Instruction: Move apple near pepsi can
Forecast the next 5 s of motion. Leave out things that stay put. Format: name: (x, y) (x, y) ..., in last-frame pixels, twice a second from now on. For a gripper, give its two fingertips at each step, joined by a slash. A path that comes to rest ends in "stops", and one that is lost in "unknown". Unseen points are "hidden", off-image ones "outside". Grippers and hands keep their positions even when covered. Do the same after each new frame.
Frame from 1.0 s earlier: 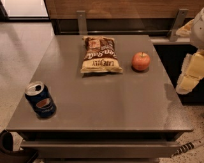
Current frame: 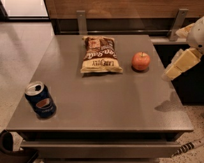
red apple: (141, 61) (141, 61) (141, 61) (141, 61) (141, 61) (140, 62) (137, 62) (137, 62) (137, 60) (140, 60) (138, 66)
robot gripper with yellow fingers: (164, 78)/(177, 33) (152, 74)/(170, 37) (141, 71)/(163, 42) (132, 69)/(158, 46) (130, 71)/(155, 51) (128, 71)/(149, 55) (127, 66)/(137, 57) (127, 66)/(135, 57) (127, 65)/(135, 55) (129, 65)/(140, 54) (126, 74)/(138, 60)

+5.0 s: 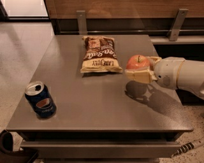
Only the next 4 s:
red apple: (138, 66) (125, 84) (110, 98) (98, 97) (87, 98) (81, 100) (78, 100) stops
robot gripper with yellow fingers: (126, 74)/(138, 60) (113, 93)/(124, 76) (98, 109)/(109, 89) (86, 109)/(96, 88) (76, 111)/(84, 89) (71, 112)/(78, 91) (69, 112)/(76, 92) stops

